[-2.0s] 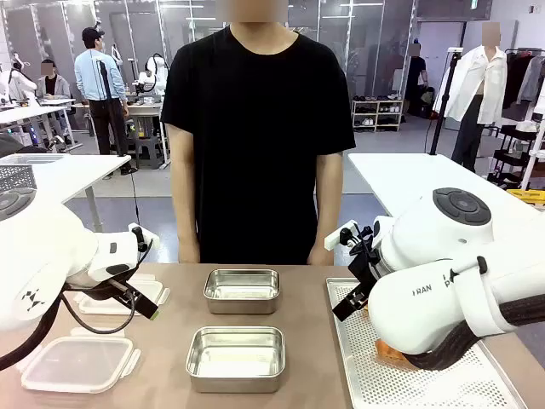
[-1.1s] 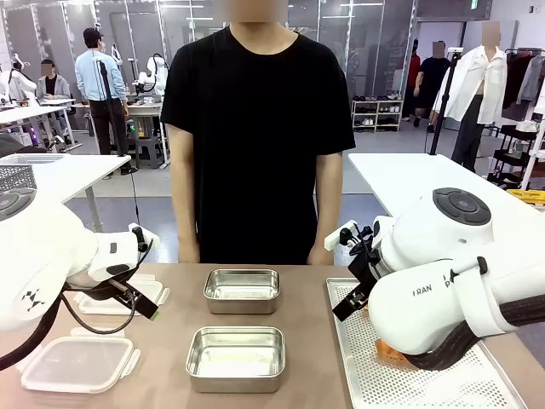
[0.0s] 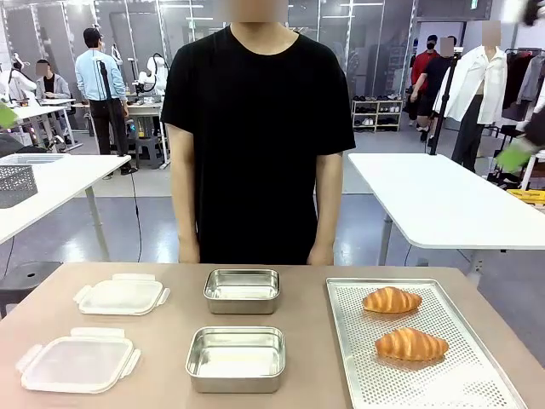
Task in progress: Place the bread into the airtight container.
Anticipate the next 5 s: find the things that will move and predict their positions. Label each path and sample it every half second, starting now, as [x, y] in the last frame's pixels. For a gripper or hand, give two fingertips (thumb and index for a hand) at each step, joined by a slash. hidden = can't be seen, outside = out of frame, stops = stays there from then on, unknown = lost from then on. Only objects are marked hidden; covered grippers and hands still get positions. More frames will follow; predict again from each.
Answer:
robot's left gripper: [18, 130]/outside outside outside stops
robot's right gripper: [528, 150]/[502, 165] outside outside outside [520, 211]/outside [442, 273]/[464, 311] [428, 298]/[440, 335] [426, 300]/[438, 337] [420, 301]/[431, 337] [415, 313]/[425, 348] [412, 318]/[421, 350]

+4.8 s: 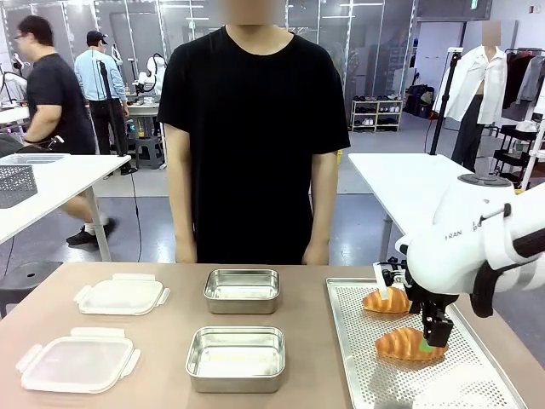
large croissant: [411, 344] [411, 344] [411, 343] [411, 343] [413, 311] [350, 304] [285, 319] [240, 331] [238, 337] [236, 342] [234, 354]
robot's right gripper: [414, 315]/[424, 349] [408, 322]/[417, 353] [407, 347]/[412, 361] [407, 341]/[412, 358] [408, 328]/[409, 331] [346, 327]/[346, 327] [279, 343]/[279, 343] [238, 354]/[238, 354] [238, 361]/[237, 366] [239, 345]/[232, 368] [239, 335]/[231, 364]

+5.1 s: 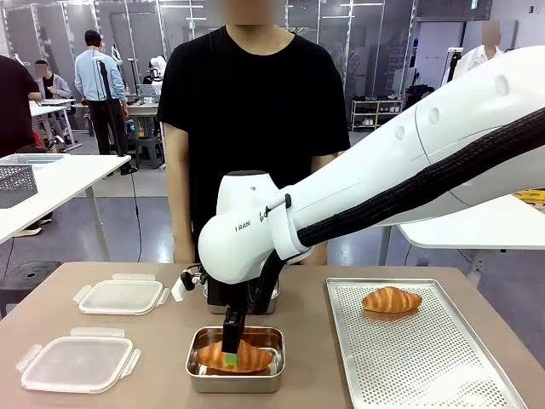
large translucent plastic lid: [78, 363] [78, 363] [78, 363] [78, 363] [78, 363] [78, 363] [85, 355] [97, 341] [109, 328] [230, 299] [233, 350]
hand on the left: [193, 271]/[187, 282] [193, 271]/[187, 282] [194, 271]/[188, 282] [194, 271]/[188, 282] [196, 270]/[190, 281] [192, 250]/[192, 260] [159, 259]/[159, 269] [107, 291]/[102, 303] [55, 324]/[45, 337] [181, 296]/[171, 307] [186, 342]/[173, 349]
hand on the right: [303, 270]/[310, 282] [303, 270]/[310, 282] [304, 270]/[311, 282] [304, 270]/[311, 282] [305, 270]/[312, 282] [305, 266]/[311, 278] [268, 277]/[272, 290] [207, 299]/[209, 314] [146, 321]/[145, 338] [278, 286]/[287, 298] [280, 347]/[299, 355]
robot's right gripper: [239, 334]/[231, 363] [241, 328]/[233, 358] [241, 330]/[233, 359] [241, 329]/[233, 359] [269, 292]/[260, 322] [361, 273]/[356, 301] [408, 269]/[406, 296] [401, 260]/[396, 284] outside outside outside

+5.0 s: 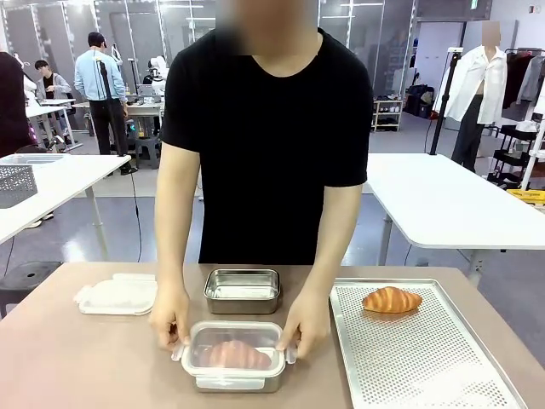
hand on the left: [186, 342]/[173, 349] [189, 343]/[176, 353] [216, 326]/[232, 366] [215, 341]/[221, 384] [192, 324]/[186, 360] [179, 290]/[170, 317] [198, 273]/[192, 292] [214, 259]/[210, 271] [223, 256]/[219, 266] [224, 254]/[220, 262] [201, 253]/[198, 262]
hand on the right: [280, 347]/[299, 355] [284, 348]/[301, 358] [257, 326]/[235, 362] [257, 352]/[242, 374] [286, 316]/[287, 339] [310, 264]/[319, 294] [305, 263]/[312, 282] [303, 262]/[308, 272] [310, 261]/[316, 269] [310, 261]/[316, 267] [288, 259]/[293, 266]
robot's right gripper: outside outside outside outside outside outside outside outside [484, 238]/[513, 278] [429, 250]/[446, 284] [403, 266]/[414, 296]

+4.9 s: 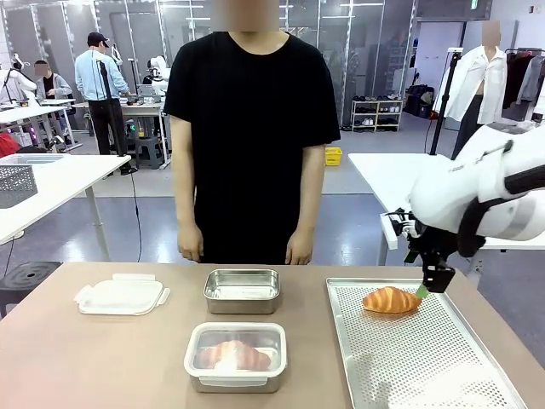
small croissant: [392, 300] [392, 300] [392, 300] [392, 300] [392, 300] [392, 300] [392, 300] [392, 297] [388, 276] [365, 254] [315, 254]
hand on the left: [202, 253]/[198, 262] [200, 254]/[197, 262] [206, 255]/[203, 262] [210, 253]/[207, 262] stops
hand on the right: [287, 260]/[292, 267] [293, 257]/[298, 265] [295, 257]/[301, 265] stops
robot's right gripper: [408, 264]/[419, 295] [388, 271]/[397, 299] [385, 271]/[393, 299] [384, 272]/[393, 299] [384, 276]/[392, 303] [386, 285]/[394, 309] [388, 291]/[395, 311] [388, 296]/[393, 310] [391, 272]/[395, 286] [363, 250]/[367, 265] [311, 251]/[313, 265]

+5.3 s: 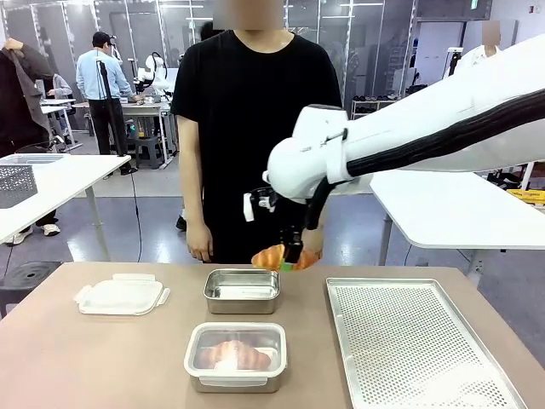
small croissant: [284, 258] [255, 266] [243, 274] [243, 283] [239, 292] stops
hand on the left: [212, 254]/[209, 262] [211, 254]/[208, 262] [211, 254]/[208, 262] [212, 255]/[208, 263] [212, 256]/[208, 263] [212, 256]/[207, 263] [210, 256]/[206, 263] [209, 256]/[205, 263] [204, 253]/[201, 262] [169, 250]/[166, 263] [89, 271]/[79, 285]
hand on the right: [298, 257]/[303, 265] [297, 258]/[302, 265] [298, 258]/[303, 265] [299, 258]/[304, 265] [300, 258]/[305, 265] [300, 258]/[305, 265] [299, 258]/[303, 265] [297, 257]/[301, 265] [290, 255]/[295, 263] [250, 255]/[255, 264] [154, 275]/[165, 285]
robot's right gripper: [283, 256]/[284, 270] [256, 264]/[256, 276] [244, 272]/[242, 285] [246, 270]/[243, 288] [247, 269]/[243, 288] [247, 269]/[243, 288] [247, 269]/[243, 288] [249, 262]/[246, 281] [293, 212]/[287, 229] [395, 177]/[380, 189] [468, 190]/[449, 199]

